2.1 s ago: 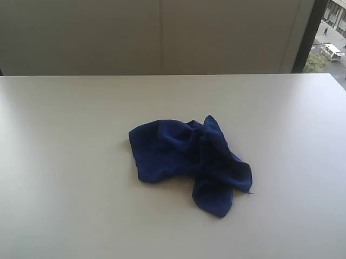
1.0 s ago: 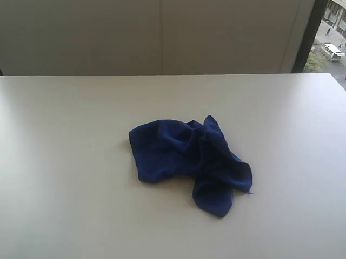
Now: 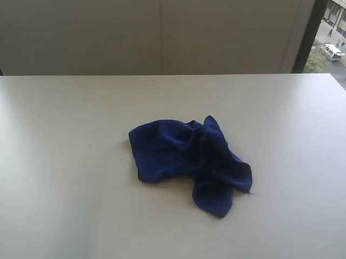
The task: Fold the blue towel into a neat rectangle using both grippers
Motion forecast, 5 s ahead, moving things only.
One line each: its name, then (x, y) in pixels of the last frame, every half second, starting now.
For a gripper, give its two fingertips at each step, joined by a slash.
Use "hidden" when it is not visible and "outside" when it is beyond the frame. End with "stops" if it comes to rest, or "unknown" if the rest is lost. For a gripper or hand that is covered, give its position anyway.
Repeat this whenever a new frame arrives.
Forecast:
blue towel: (190, 161) (190, 161) (190, 161) (190, 161) (191, 161) (185, 162) (151, 163) (125, 159) (113, 162) (110, 168) (110, 168)
robot's left gripper: outside outside (167, 142)/(169, 144) (259, 133)/(270, 161) (270, 127)/(281, 154) (285, 146)/(286, 150) (191, 72)/(193, 77) (68, 16)/(70, 21) (31, 30)/(34, 35) (29, 58)/(31, 62) (31, 55)/(33, 60)

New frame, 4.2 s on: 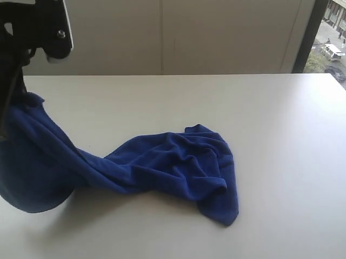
blue towel: (109, 168) (110, 168) (111, 169) (111, 169) (111, 170) (111, 170) (111, 169) (123, 164) (174, 170) (176, 185) (180, 188)
robot's left gripper: (25, 50)/(27, 54) (29, 57)/(31, 62) (33, 55)/(35, 60) (36, 57)/(38, 61) (43, 58)/(45, 62) (44, 58)/(46, 62) (43, 58)/(45, 62) outside outside outside outside
robot's right gripper: outside outside (313, 169)/(313, 169) (219, 222)/(222, 216) (219, 218)/(225, 207) (218, 225)/(224, 213) (228, 221)/(228, 220) (305, 136)/(305, 136) outside outside outside

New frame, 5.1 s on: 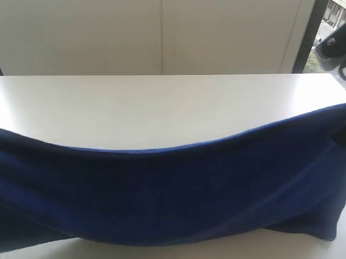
blue towel: (181, 189) (180, 188) (179, 187) (178, 186) (180, 176) (181, 165) (184, 197) (161, 199) (153, 194) (154, 190) (154, 190)
robot's left gripper: outside outside outside outside (3, 84)/(7, 87) outside outside (49, 121)/(52, 123) (47, 110)/(61, 124) outside/(24, 98) (67, 135)/(69, 136)
robot's right gripper: outside outside outside (321, 98)/(322, 98) (299, 79)/(300, 79) outside outside (289, 112)/(290, 112) (278, 116)/(294, 109) (284, 94)/(312, 84) (304, 174)/(304, 174)

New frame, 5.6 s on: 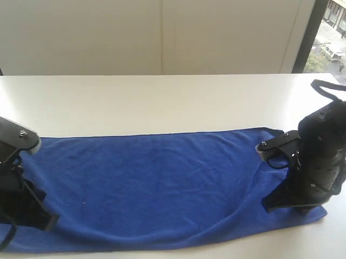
blue towel: (154, 190) (157, 190) (161, 190) (161, 190) (170, 184) (176, 179) (176, 179) (176, 179) (176, 179) (169, 183) (169, 183)
robot's left gripper: (60, 160)/(62, 161) (49, 146)/(52, 147) (49, 146)/(52, 147) (50, 146)/(52, 147) (52, 143)/(54, 143) (50, 146)/(52, 146) (11, 181)/(14, 182) (37, 187)/(39, 188) (44, 197)/(46, 197) (18, 207)/(21, 207) (32, 128)/(35, 128)
robot's right gripper: (301, 211)/(301, 211) (337, 239)/(337, 239) (312, 171)/(312, 171) (273, 129)/(273, 129) (276, 124)/(276, 124) (287, 119)/(288, 119) (230, 90)/(230, 90) (150, 153)/(150, 153) (160, 157)/(160, 157) (163, 157)/(164, 157) (198, 126)/(198, 126)

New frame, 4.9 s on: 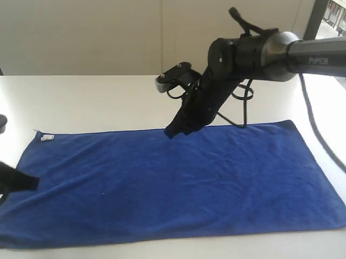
blue towel: (169, 183) (169, 183) (169, 183) (166, 179) (165, 179) (165, 179) (166, 179) (166, 179) (168, 178) (170, 176) (172, 175)
robot's left gripper: (29, 151)/(31, 151) (49, 107)/(51, 108) (66, 105)/(68, 105) (68, 95)/(69, 96) (34, 47)/(36, 47) outside outside outside outside outside outside
robot's right gripper: (185, 132)/(185, 132) (256, 122)/(256, 122) (267, 114)/(267, 114) (268, 112)/(268, 112) (282, 87)/(282, 87) (294, 131)/(294, 131) (279, 155)/(279, 155) (286, 158)/(286, 158) (296, 158)/(296, 158) (300, 152)/(300, 152) (308, 135)/(308, 135)

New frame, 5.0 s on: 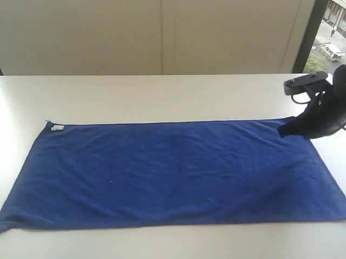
blue towel: (172, 175) (172, 175) (172, 175) (172, 175) (175, 175) (197, 175) (193, 176) (172, 176) (149, 175) (136, 175) (129, 175)
robot's right gripper: (308, 135)/(308, 135) (310, 158)/(331, 154) (305, 155)/(326, 151) (305, 158)/(325, 156) (309, 162)/(315, 162) (345, 165)/(345, 165) (304, 152)/(305, 152) (240, 152)/(241, 152) (174, 134)/(175, 133) (117, 136)/(118, 136) (87, 138)/(88, 137)

